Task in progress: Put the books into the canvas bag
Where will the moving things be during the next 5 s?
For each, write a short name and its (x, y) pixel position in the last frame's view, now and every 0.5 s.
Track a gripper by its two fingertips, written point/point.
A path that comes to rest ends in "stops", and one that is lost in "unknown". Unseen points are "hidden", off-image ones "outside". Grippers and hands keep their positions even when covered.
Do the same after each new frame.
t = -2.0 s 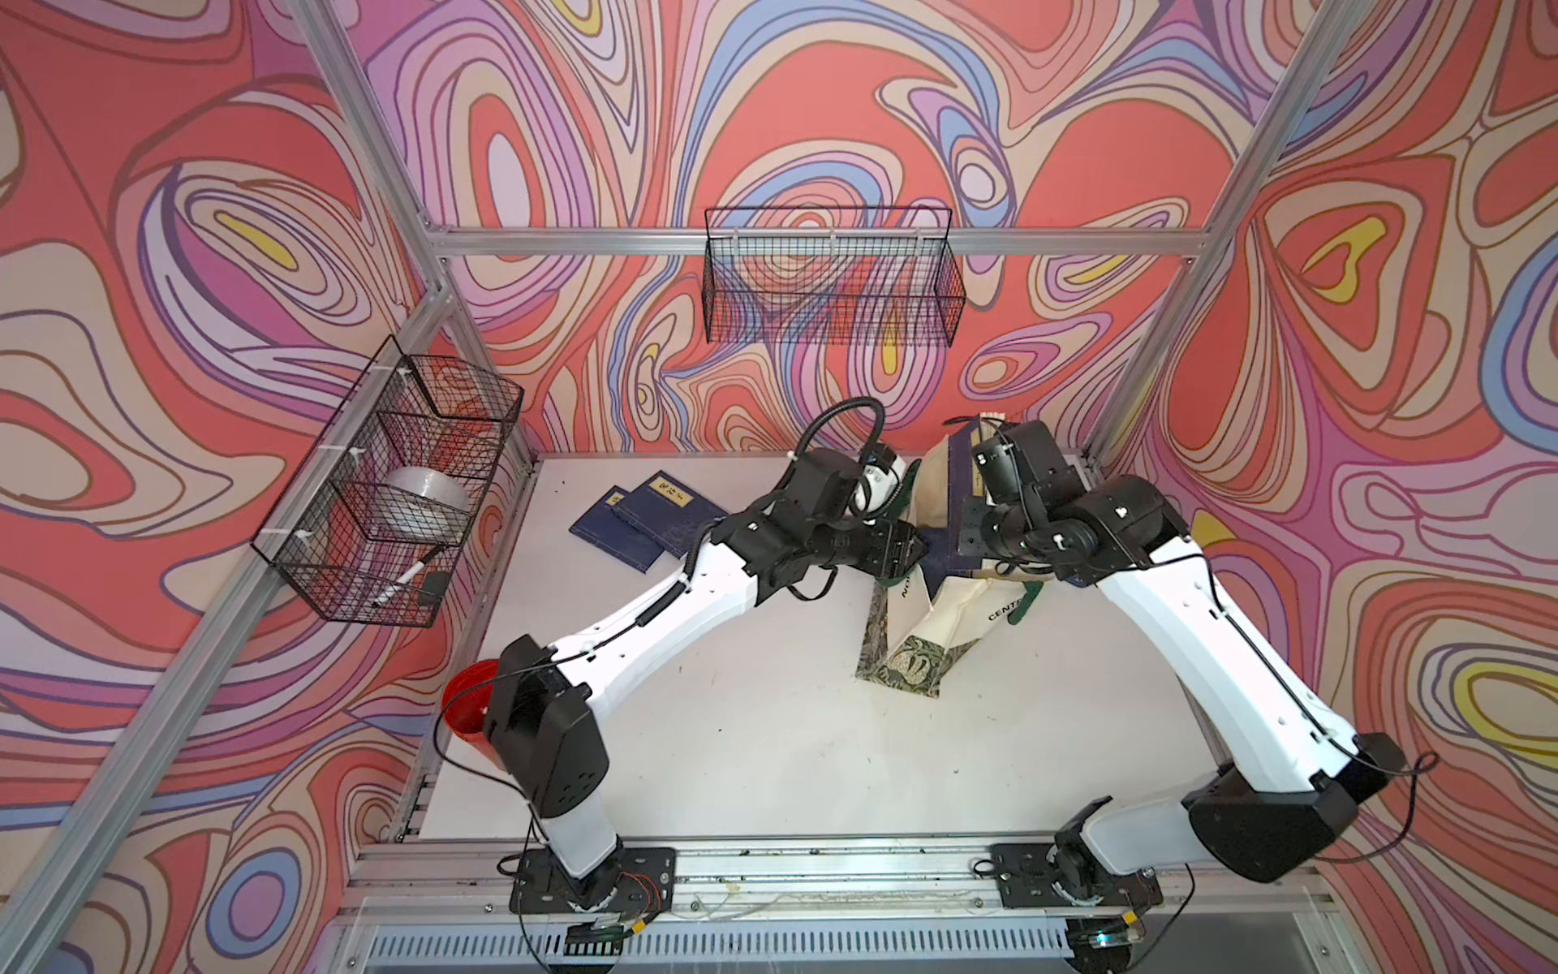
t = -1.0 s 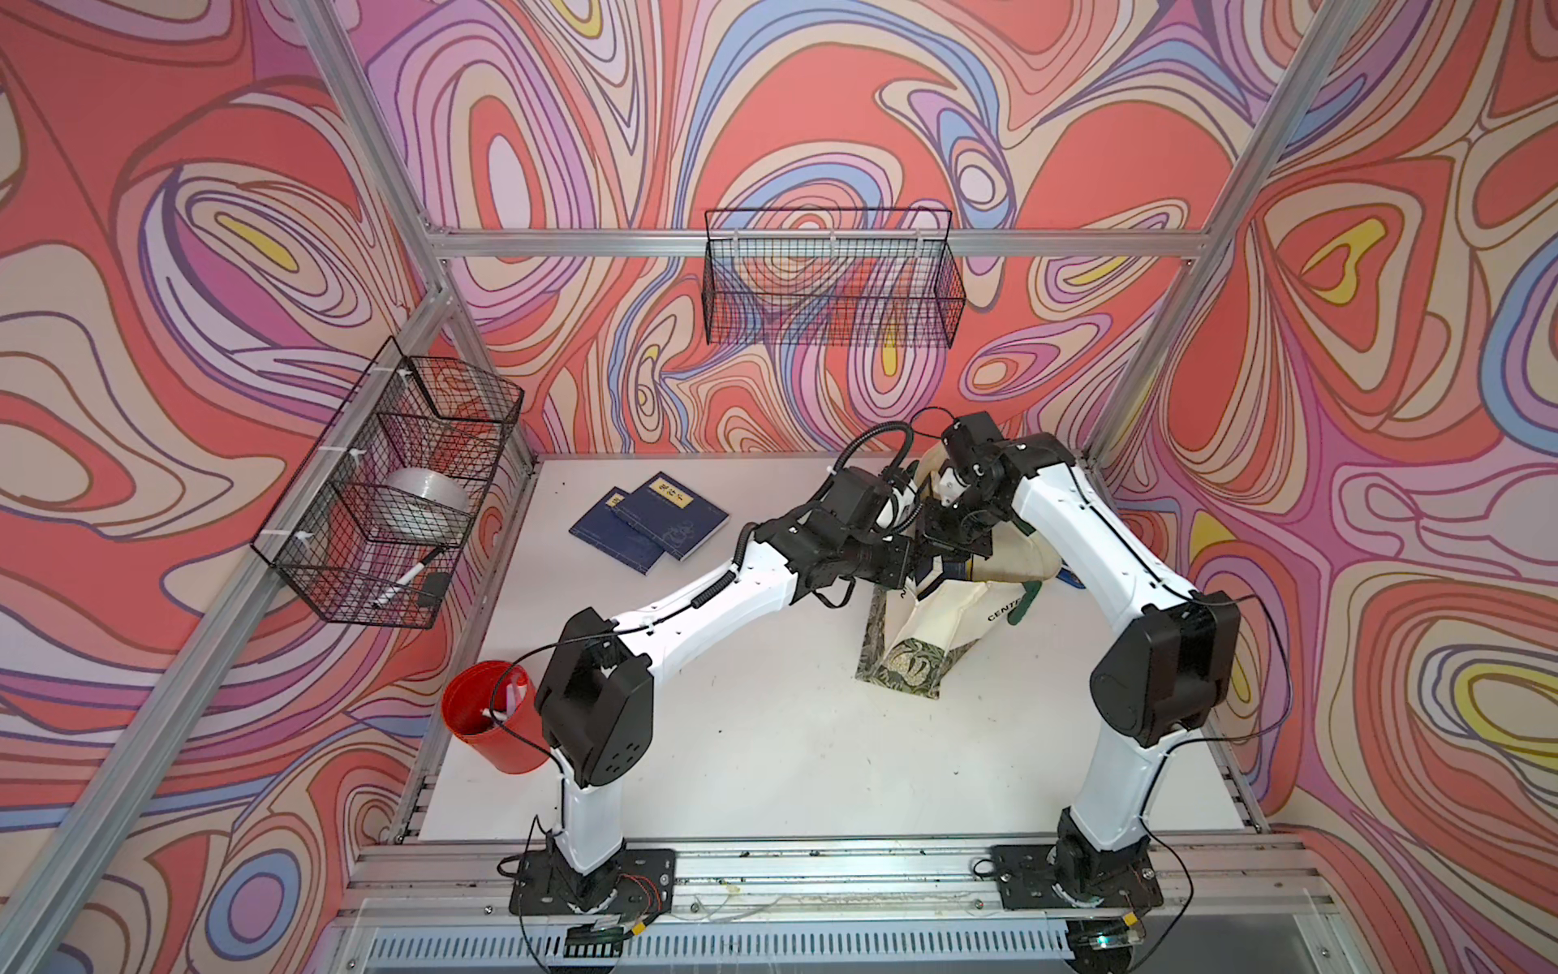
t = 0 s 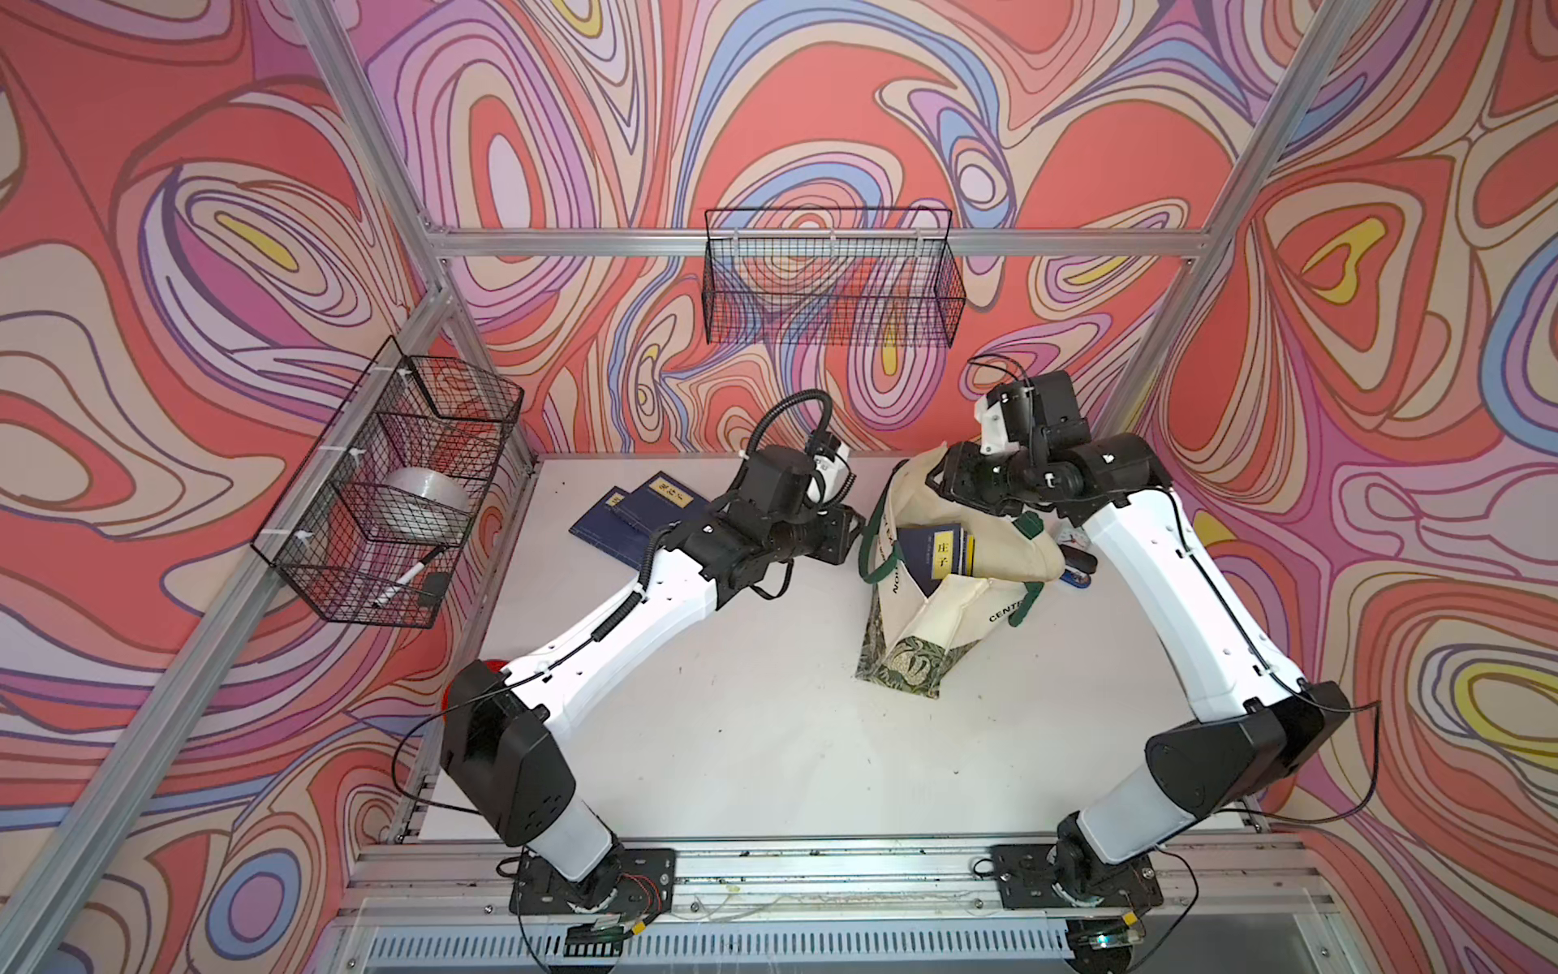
dark blue book: (669, 511) (669, 511) (669, 511) (671, 513) (672, 514) (683, 518) (727, 528) (730, 549) (719, 559) (718, 567) (721, 584)
dark blue book: (626, 528) (626, 528) (626, 528) (626, 528) (628, 531) (639, 535) (688, 556) (725, 598) (723, 611) (710, 619) (718, 641)
robot's left gripper: (844, 518)/(863, 523) (696, 519)/(751, 517) (660, 508)/(711, 500) (629, 481)/(670, 471) (598, 497)/(636, 483) (605, 507)/(635, 490) (641, 540)/(673, 527) (659, 611)/(695, 603) (655, 616)/(693, 609) (670, 545)/(703, 536) (696, 581)/(725, 568)
robot's right gripper: (927, 480)/(953, 490) (772, 500)/(799, 498) (734, 513)/(759, 510) (736, 544)/(759, 541) (733, 531)/(757, 527) (737, 534)/(760, 531) (743, 533)/(768, 530) (760, 518)/(783, 516) (746, 566)/(767, 566) (748, 605)/(765, 603) (764, 596)/(788, 596)

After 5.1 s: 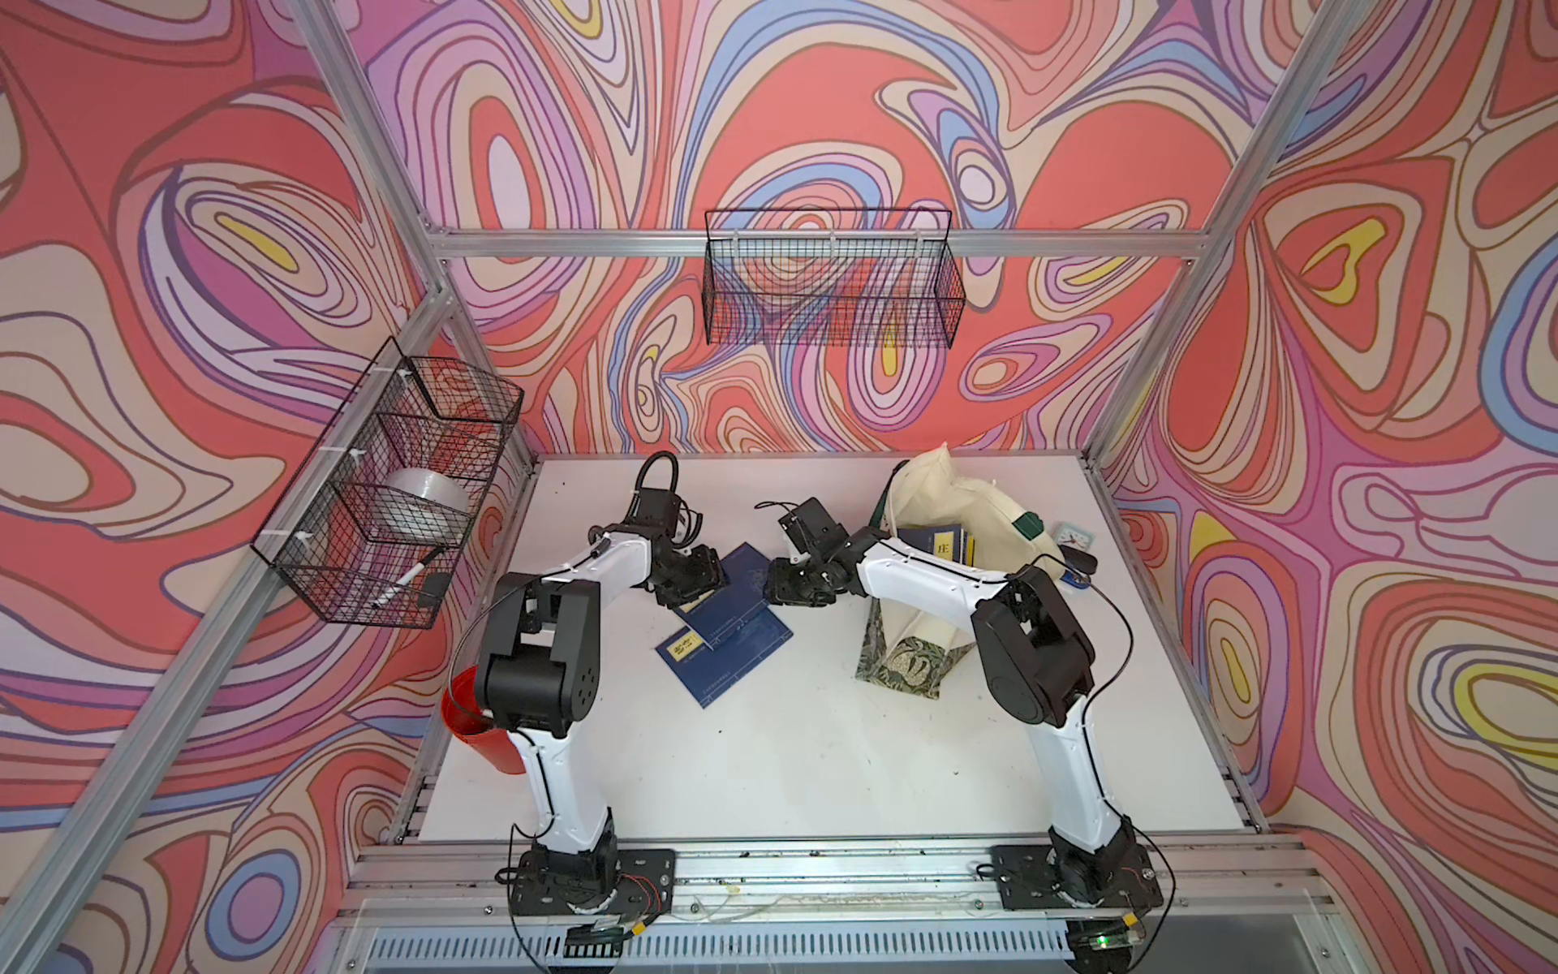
dark blue book: (723, 592) (745, 620) (745, 623) (745, 619) (745, 609) (769, 547) (897, 484) (960, 489) (944, 528) (933, 544) (932, 557)
dark blue book: (725, 650) (761, 677) stops
robot's left gripper: (700, 596)/(729, 582) (712, 635)/(742, 619) (693, 627)/(720, 607) (712, 635)/(731, 615) (710, 642)/(729, 623) (704, 601)/(726, 582) (816, 527)/(854, 520) (893, 543)/(931, 542) (885, 553)/(913, 553) stops
robot's right gripper: (765, 592)/(789, 594) (766, 595)/(790, 601) (785, 614)/(810, 623) (750, 600)/(769, 612) (749, 600)/(752, 602) (754, 546)/(758, 547) (897, 464)/(902, 465) (989, 491)/(994, 492) (940, 526)/(945, 528) (914, 530)/(919, 532) (922, 513)/(950, 522)

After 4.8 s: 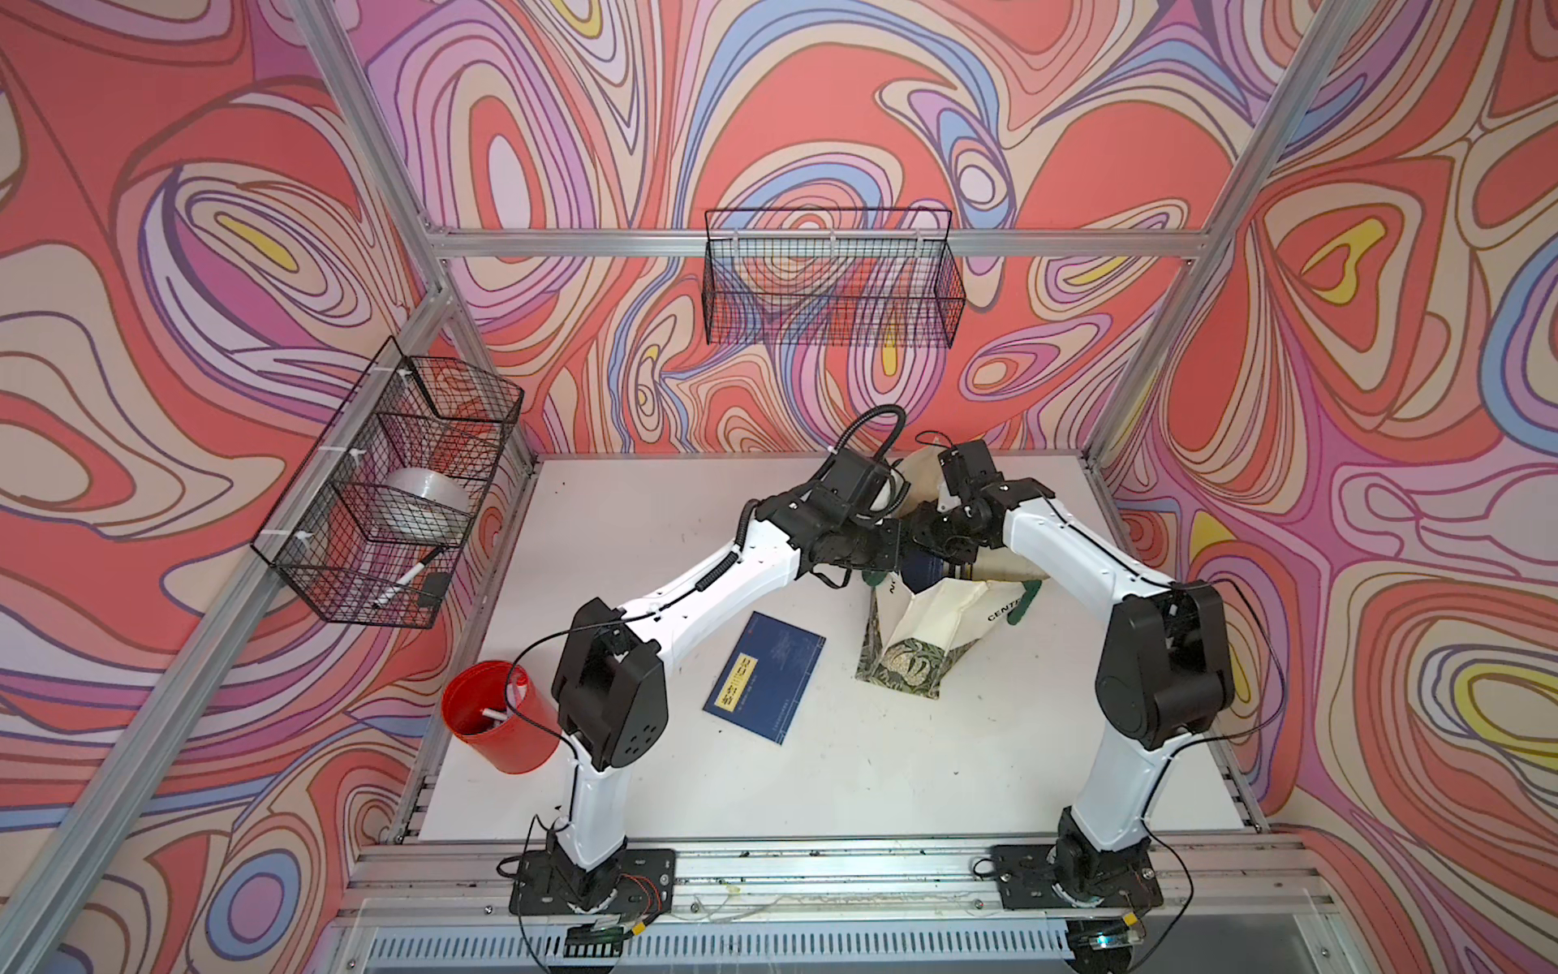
robot's left gripper: (895, 551)/(904, 552) (864, 522)/(891, 525) (709, 567)/(745, 561) (688, 655)/(719, 645) (711, 681)/(736, 670) (729, 693)/(751, 682) (725, 692)/(748, 679) (731, 677)/(747, 666) stops
robot's right gripper: (906, 540)/(930, 549) (937, 470)/(966, 480) (801, 523)/(832, 521) (767, 655)/(800, 653) (777, 685)/(809, 689) (778, 659)/(808, 668) (782, 645)/(812, 654) (762, 643)/(789, 653) (776, 626)/(803, 637) (791, 646)/(821, 653) (783, 638)/(808, 652)

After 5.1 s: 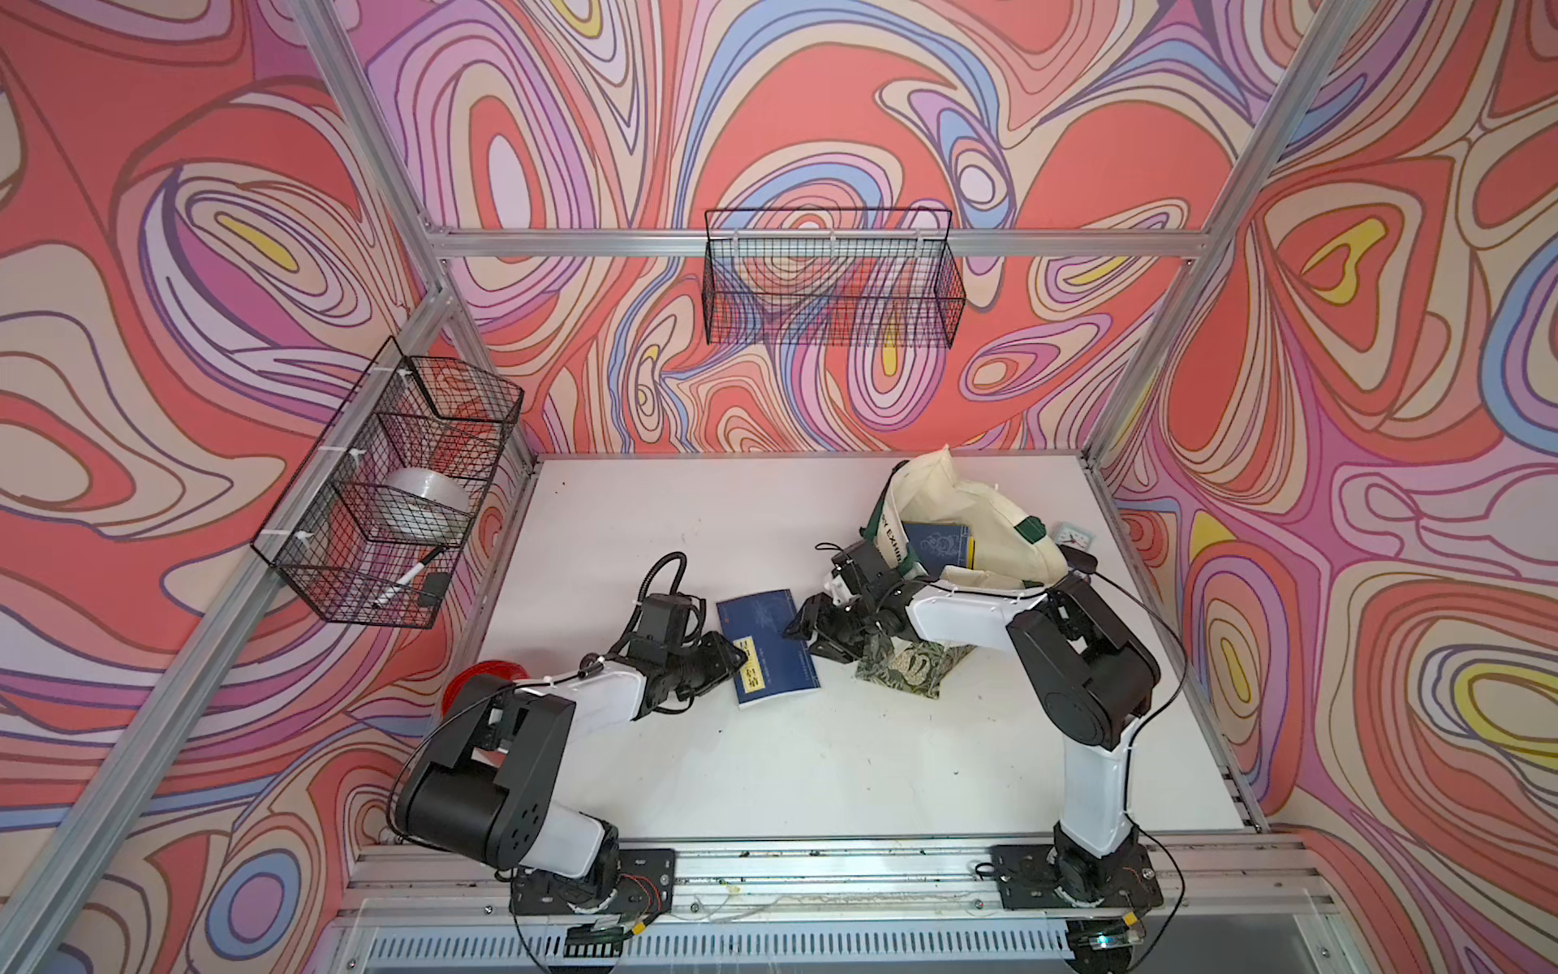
dark blue book: (769, 645) (767, 645) (767, 639) (763, 632) (760, 611) (839, 511) (913, 477) (966, 500) (956, 518) (947, 536) (938, 556)
robot's left gripper: (731, 670)/(745, 660) (730, 670)/(744, 660) (732, 670)/(746, 661) (734, 669)/(748, 660) (719, 664)/(739, 653) (725, 578)/(747, 569) (846, 534)/(876, 532) (894, 536)/(925, 535) (891, 543)/(910, 544) (889, 542)/(908, 543) (880, 529)/(906, 532)
robot's right gripper: (783, 635)/(806, 651) (784, 630)/(804, 649) (779, 618)/(797, 638) (774, 628)/(779, 632) (765, 619)/(769, 619) (818, 519)/(823, 518) (964, 469)/(971, 470) (973, 508)/(979, 509) (960, 523)/(965, 525) (938, 552)/(943, 554) (947, 534)/(974, 547)

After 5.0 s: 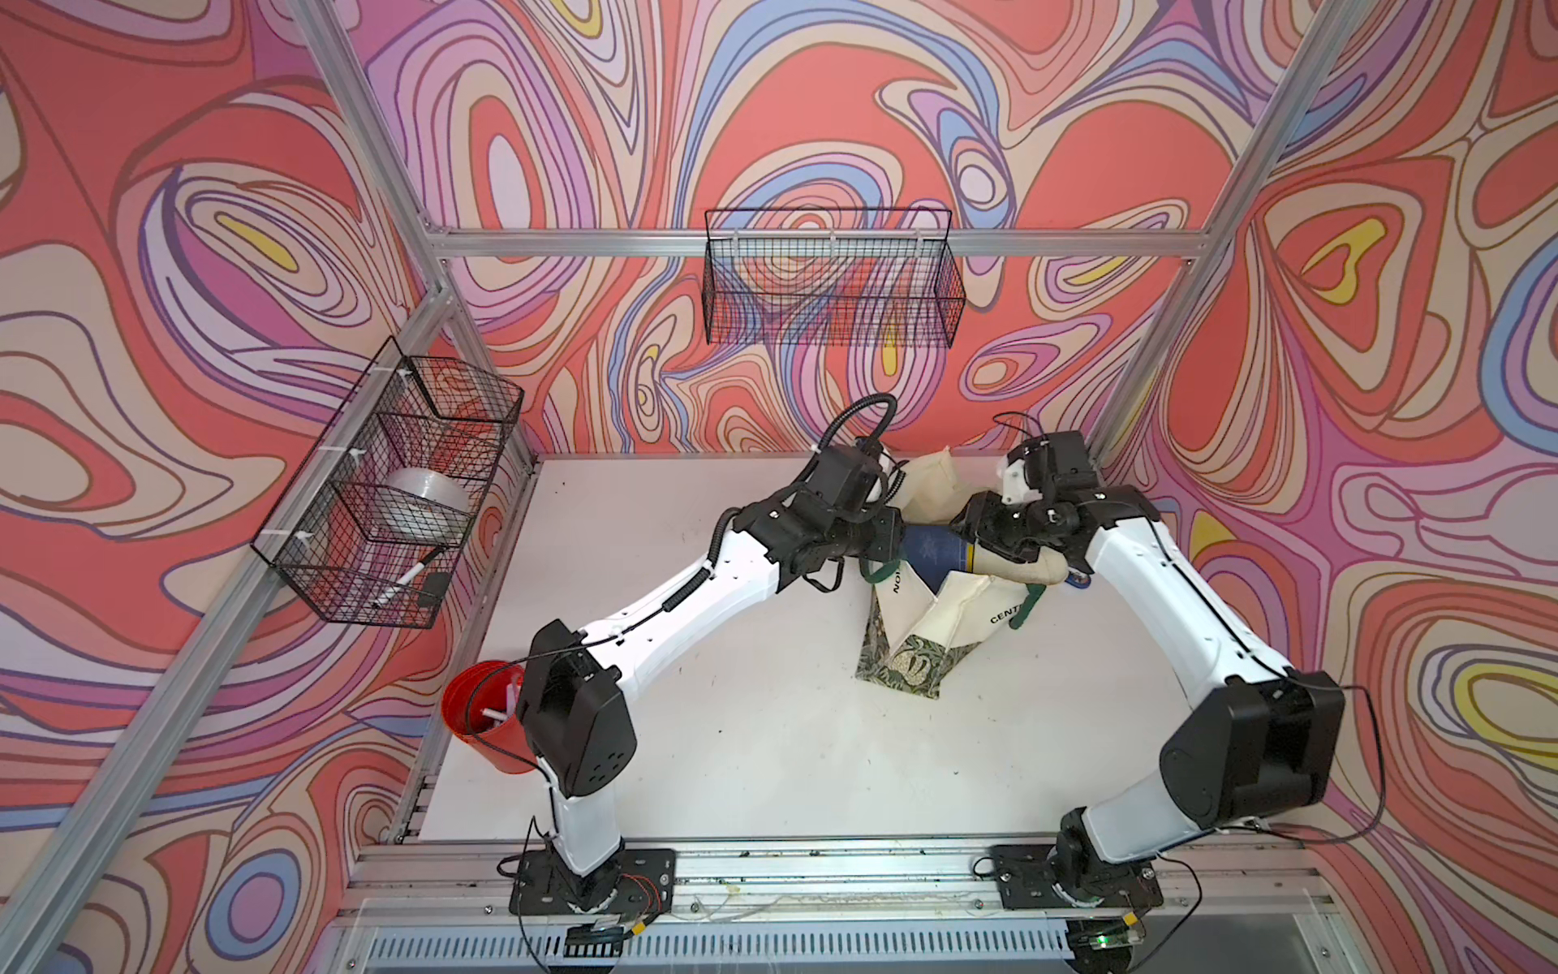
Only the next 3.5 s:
robot's left gripper: (879, 526)/(905, 530) (785, 502)/(825, 508) (707, 536)/(750, 540) (678, 557)/(721, 560) (630, 571)/(692, 578) (602, 594)/(660, 596) stops
robot's right gripper: (951, 527)/(978, 540) (1044, 494)/(1101, 513) (1136, 566)/(1181, 606) (1072, 579)/(1116, 606) (998, 558)/(1050, 566) stops

